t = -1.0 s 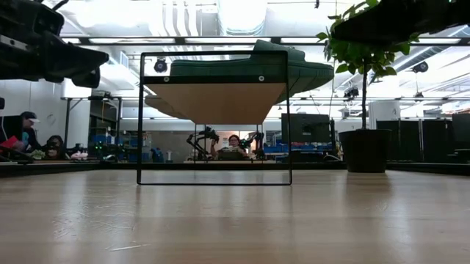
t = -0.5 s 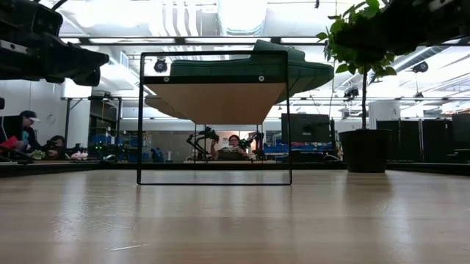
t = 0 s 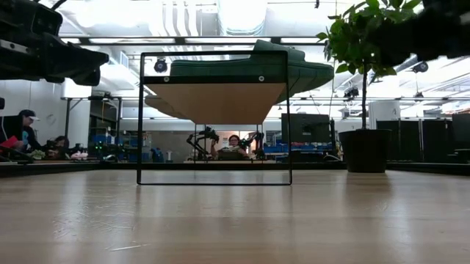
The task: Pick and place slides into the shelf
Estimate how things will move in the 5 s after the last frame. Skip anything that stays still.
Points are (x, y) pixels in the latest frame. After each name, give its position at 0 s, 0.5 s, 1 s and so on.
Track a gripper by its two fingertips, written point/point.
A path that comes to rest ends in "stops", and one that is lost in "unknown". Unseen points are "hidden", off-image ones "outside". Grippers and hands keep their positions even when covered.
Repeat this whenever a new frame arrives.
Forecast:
robot's left gripper: (106, 66)/(106, 66) (106, 66)/(106, 66) (106, 59)/(106, 59) (111, 70)/(111, 70) (116, 69)/(116, 69) stops
robot's right gripper: (362, 32)/(362, 32) (363, 48)/(363, 48) (363, 63)/(363, 63) (371, 69)/(371, 69) stops

